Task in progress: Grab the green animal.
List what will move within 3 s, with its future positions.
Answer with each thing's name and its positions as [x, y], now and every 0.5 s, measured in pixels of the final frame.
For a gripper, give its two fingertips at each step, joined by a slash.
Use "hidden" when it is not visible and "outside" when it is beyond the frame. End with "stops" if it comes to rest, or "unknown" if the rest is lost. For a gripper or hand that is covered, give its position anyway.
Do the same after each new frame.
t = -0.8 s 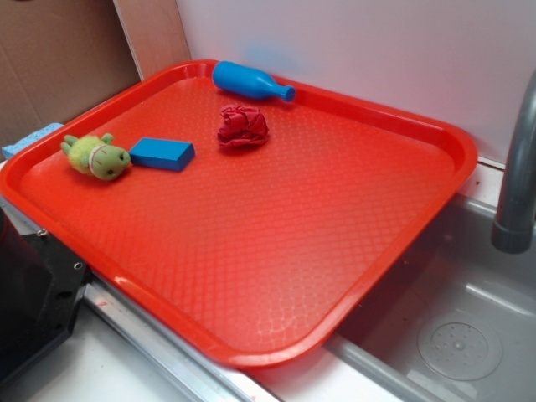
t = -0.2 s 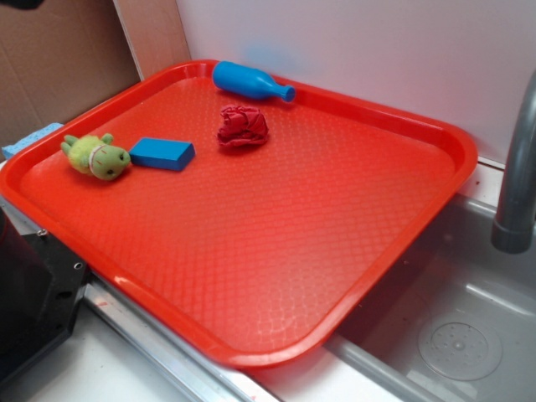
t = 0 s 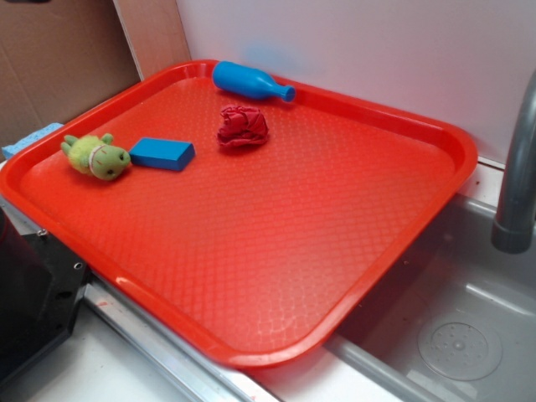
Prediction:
green plush animal: [97, 157] [97, 157] [97, 157] [97, 156] [96, 155] [96, 153] [98, 129]
robot's right gripper: outside outside/[68, 20] [16, 96]/[80, 56] [49, 142]/[99, 101] [65, 168]/[108, 131] [72, 170]/[104, 142] [82, 147]/[109, 129]

